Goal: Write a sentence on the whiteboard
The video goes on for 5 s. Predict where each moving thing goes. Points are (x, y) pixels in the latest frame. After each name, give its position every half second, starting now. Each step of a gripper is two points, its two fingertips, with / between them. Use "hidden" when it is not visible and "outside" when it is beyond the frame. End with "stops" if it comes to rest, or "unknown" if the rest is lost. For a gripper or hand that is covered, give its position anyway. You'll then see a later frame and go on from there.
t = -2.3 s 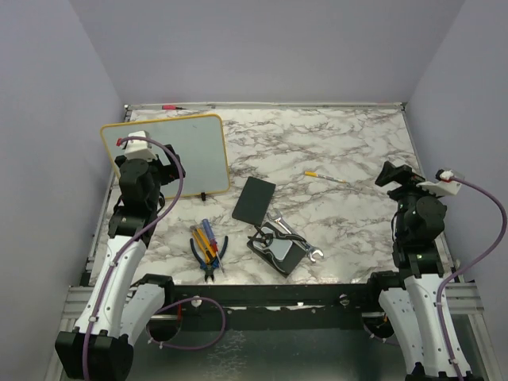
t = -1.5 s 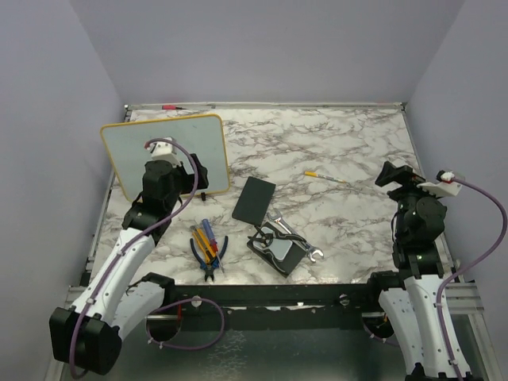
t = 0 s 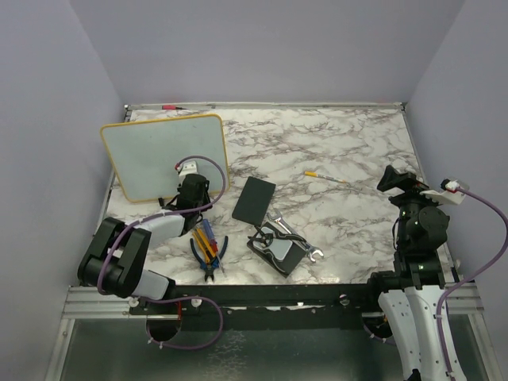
yellow-framed whiteboard: (168, 156) (168, 156) (168, 156) (173, 153) (188, 150) (206, 148) (221, 146) (229, 146) stops
black rectangular pad: (254, 200) (254, 200) (254, 200) (254, 200) (256, 202) (259, 206) (262, 210) stops
silver wrench: (295, 236) (295, 236) (295, 236) (295, 236) (296, 236) (299, 237) (303, 241) stops
robot's left gripper: (199, 199)/(206, 197) (201, 196)/(205, 195) (203, 194)/(206, 194) (209, 191)/(212, 191) (227, 188)/(229, 188) (240, 186)/(243, 186) (253, 186)/(255, 186) (258, 186)/(260, 186) (257, 180)/(273, 181) (226, 159)/(253, 162) (209, 165)/(236, 172)
robot's right gripper: (391, 165)/(416, 180) (391, 165)/(416, 180) (391, 166)/(416, 181) (390, 166)/(416, 181) (390, 166)/(415, 181) (390, 167)/(414, 181) (389, 167)/(413, 182) (388, 167)/(413, 182) (388, 167)/(412, 182) (365, 168)/(383, 179) (338, 183)/(348, 198)

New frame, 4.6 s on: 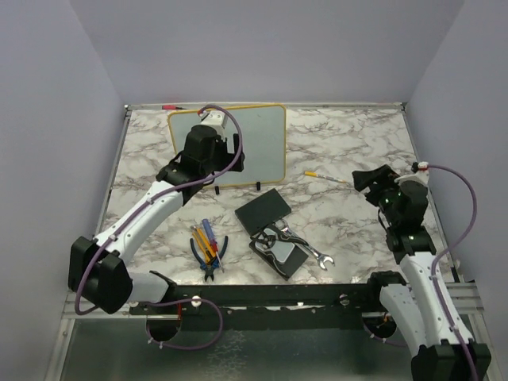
white marker: (327, 178) (327, 178) (327, 178) (327, 176) (327, 173) (327, 169) (330, 177) (333, 185) (335, 190) (322, 183) (311, 180)
yellow marker cap: (310, 174) (310, 174) (310, 174) (310, 174) (311, 173) (311, 173) (317, 185) (324, 197) (328, 203) (317, 197) (306, 195)
robot's left gripper: (217, 153)/(244, 157) (209, 165)/(236, 172) (215, 167)/(242, 176) (217, 168)/(244, 177) (217, 168)/(244, 178) (217, 168)/(244, 178) (217, 168)/(244, 178) (217, 169)/(244, 178) (218, 169)/(245, 179) (243, 175)/(266, 187) (285, 195)/(295, 210)
robot's right gripper: (355, 172)/(369, 184) (338, 181)/(347, 195) (337, 171)/(345, 184) (336, 166)/(344, 179) (333, 162)/(341, 172) (331, 163)/(338, 170) (333, 168)/(334, 169) (338, 184)/(340, 184) (338, 185)/(338, 185) (336, 170)/(336, 170) (299, 168)/(299, 168)

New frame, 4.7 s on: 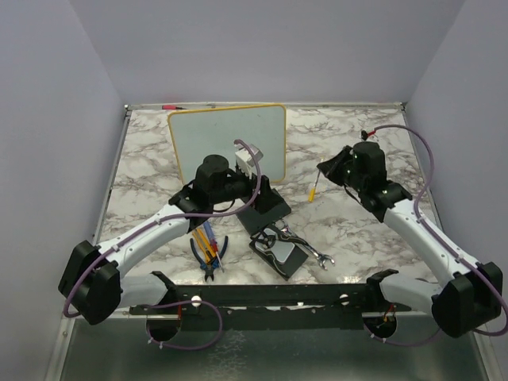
white marker: (317, 180) (307, 180) (297, 180) (287, 179) (290, 196) (293, 212) (294, 219) (294, 221) stops
yellow marker cap: (312, 194) (302, 195) (291, 195) (281, 195) (277, 210) hidden hidden hidden hidden hidden hidden
robot's left gripper: (266, 183)/(283, 198) (289, 200)/(295, 209) (291, 203)/(294, 207) (287, 205)/(287, 205) (275, 214)/(276, 214) (278, 235)/(278, 235) (276, 236)/(277, 237) (277, 235)/(277, 236) (276, 236)/(276, 237) stops
robot's right gripper: (320, 166)/(321, 167) (290, 166)/(290, 166) (287, 166)/(287, 166) (287, 165)/(294, 167) (306, 170)/(321, 169) (294, 207)/(301, 204) (289, 223)/(295, 220) (286, 223)/(290, 221) (286, 227)/(289, 225) stops

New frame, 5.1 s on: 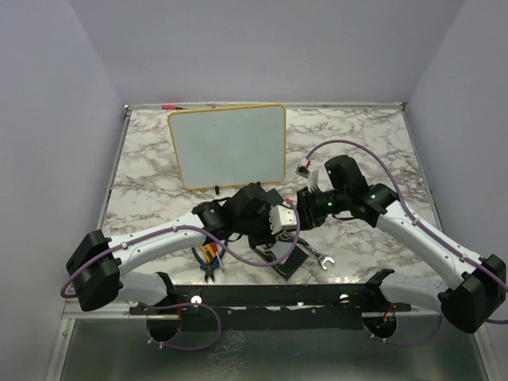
white marker: (292, 224) (293, 224) (295, 223) (298, 220) (301, 219) (307, 218) (318, 217) (325, 212) (327, 203) (329, 195) (332, 194)
robot's left gripper: (276, 240)/(276, 241) (276, 240)/(276, 241) (276, 237)/(276, 240) (282, 227)/(282, 229) (287, 222)/(288, 224) (292, 219)/(292, 221) (268, 228)/(268, 230) (262, 217)/(263, 219) (237, 194)/(239, 195) (178, 197)/(180, 197) (165, 212)/(167, 211)
robot's right gripper: (287, 229)/(289, 227) (288, 230)/(289, 229) (290, 229)/(290, 229) (296, 222)/(297, 221) (302, 217)/(303, 217) (308, 215)/(309, 214) (322, 214)/(322, 214) (324, 210)/(326, 209) (328, 194)/(330, 193) (327, 190)/(328, 190) (332, 191)/(333, 191)

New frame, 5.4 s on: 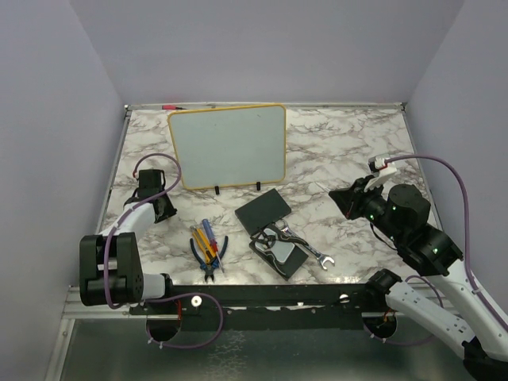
yellow-framed whiteboard: (229, 146) (229, 146) (229, 146) (229, 146) (229, 146) (229, 146) (232, 146) (247, 146) (251, 147) stops
white marker: (333, 194) (332, 193) (330, 192) (328, 191) (326, 190) (325, 191) (325, 192) (325, 194) (326, 194) (326, 194) (316, 192)
robot's left gripper: (165, 215)/(171, 212) (157, 202)/(171, 196) (196, 190)/(208, 189) (210, 191)/(221, 190) (212, 192)/(218, 191) (216, 189)/(219, 189) (219, 189)/(221, 189) (235, 191)/(237, 191) (237, 191)/(246, 191) (234, 184)/(250, 184) (194, 134)/(211, 135)
robot's right gripper: (332, 191)/(333, 190) (332, 190)/(333, 190) (326, 187)/(327, 187) (326, 187)/(327, 187) (325, 187)/(326, 186) (324, 187)/(325, 187) (323, 188)/(325, 188) (325, 190)/(326, 189) (326, 190)/(327, 190) (326, 190)/(327, 190) (316, 186)/(317, 186)

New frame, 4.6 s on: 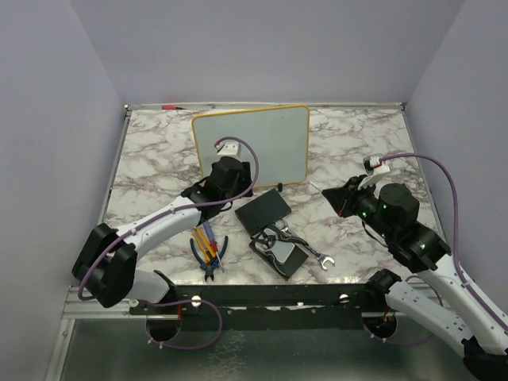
white marker: (326, 194) (315, 191) (303, 189) (302, 189) (300, 190) (292, 189) (268, 178) (253, 166) (238, 153) (232, 150) (230, 152)
robot's left gripper: (233, 182)/(250, 182) (192, 133)/(209, 135) (186, 136)/(199, 139) (193, 136)/(200, 139) (200, 141)/(201, 141) (208, 153)/(209, 154) stops
robot's right gripper: (326, 190)/(327, 189) (313, 186)/(314, 185) (302, 187)/(303, 187) (300, 187)/(301, 187) (299, 188)/(300, 188) (299, 191)/(300, 190) (270, 177)/(271, 176) (244, 152)/(245, 151) (232, 148)/(233, 147) (226, 147)/(227, 146) (225, 146)/(226, 145)

